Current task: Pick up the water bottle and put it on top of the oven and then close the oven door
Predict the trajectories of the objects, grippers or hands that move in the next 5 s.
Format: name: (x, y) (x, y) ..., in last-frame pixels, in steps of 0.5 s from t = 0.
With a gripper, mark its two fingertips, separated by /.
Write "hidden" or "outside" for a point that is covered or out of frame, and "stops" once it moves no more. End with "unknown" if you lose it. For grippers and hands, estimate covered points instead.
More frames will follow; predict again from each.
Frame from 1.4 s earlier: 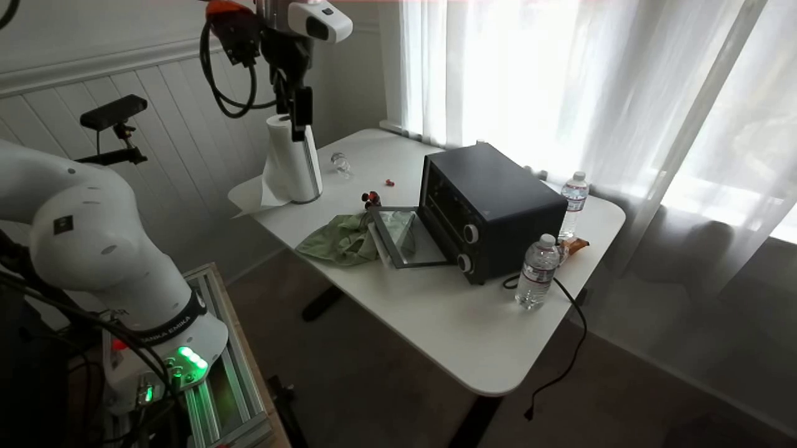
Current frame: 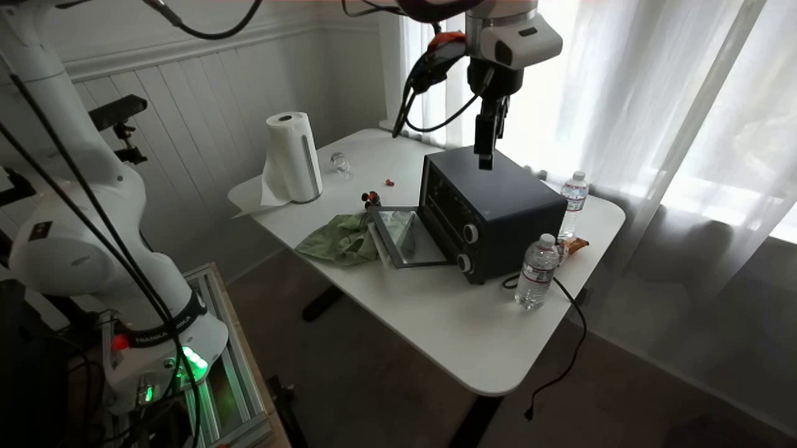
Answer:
clear water bottle: (538, 273) (538, 273) (538, 273) (538, 273) (538, 273) (538, 273) (538, 273) (540, 269) (546, 259) (552, 249) (550, 206)
gripper: (487, 169)/(498, 141) (522, 221)/(536, 193) (522, 223)/(536, 195) (523, 228)/(534, 200) (534, 241)/(543, 213) (544, 252)/(552, 224) (549, 252)/(554, 234) (547, 249)/(550, 237) (543, 248)/(546, 240) (551, 236)/(554, 227) (572, 169)/(574, 159)

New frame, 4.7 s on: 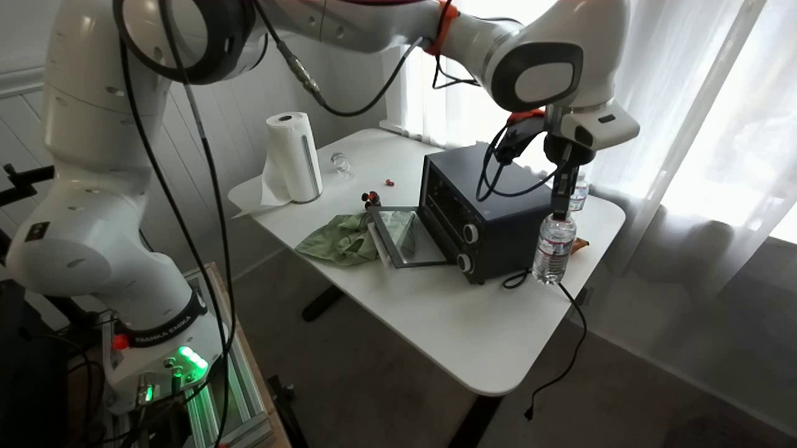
clear water bottle: (554, 245) (547, 186) (538, 134) (525, 145) (528, 156) stops
gripper: (559, 220)/(562, 211) (571, 138)/(573, 128) (539, 99)/(541, 90) (528, 109)/(530, 101) (532, 120)/(533, 112) (535, 113)/(538, 97) (520, 111)/(518, 89) (495, 142)/(481, 124) (456, 163)/(444, 143) (406, 199)/(399, 175) (392, 205)/(386, 181)

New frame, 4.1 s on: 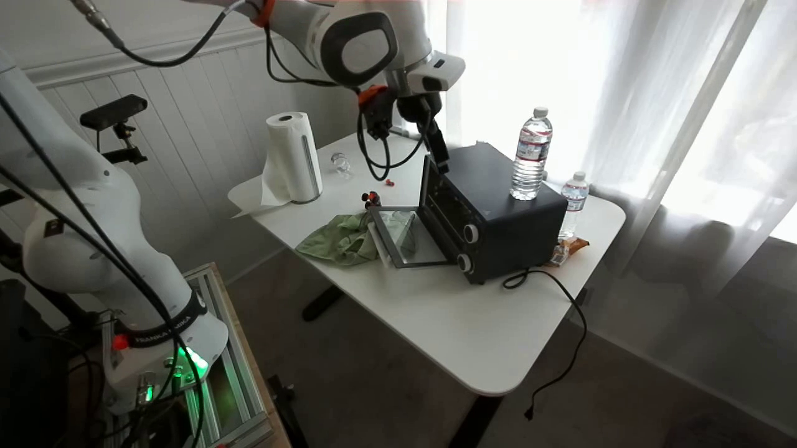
gripper: (444, 172)/(433, 151) (396, 205)/(390, 180) (392, 205)/(386, 181) (385, 210)/(378, 187) (372, 229)/(364, 208) (370, 241)/(365, 227) (368, 243)/(367, 241) (369, 245)/(369, 245) (375, 246)/(374, 246) (378, 249)/(378, 249) (382, 248)/(382, 248)

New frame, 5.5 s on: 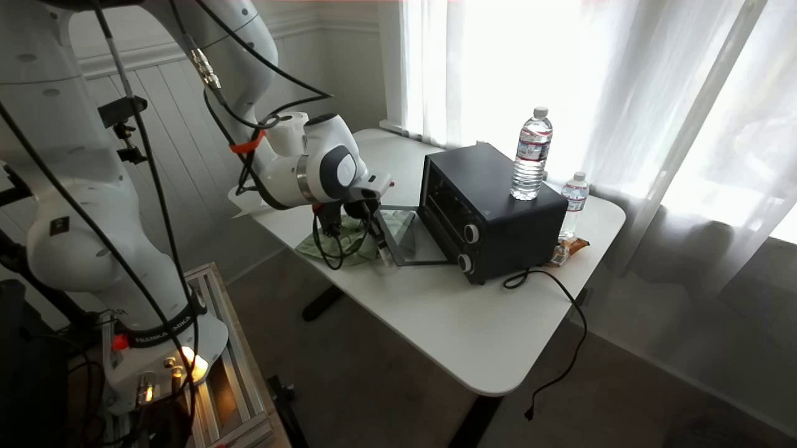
glass oven door: (410, 235) (414, 226) (425, 218) (433, 213) (436, 212) stops
gripper: (382, 246)/(382, 246) (391, 227)/(391, 227) (410, 211)/(410, 211) (428, 199)/(428, 199) (438, 194)/(438, 194) (445, 186)/(445, 186) (435, 183)/(435, 183) (412, 188)/(412, 188) (396, 204)/(390, 197) (388, 219)/(379, 201) (390, 217)/(381, 199)

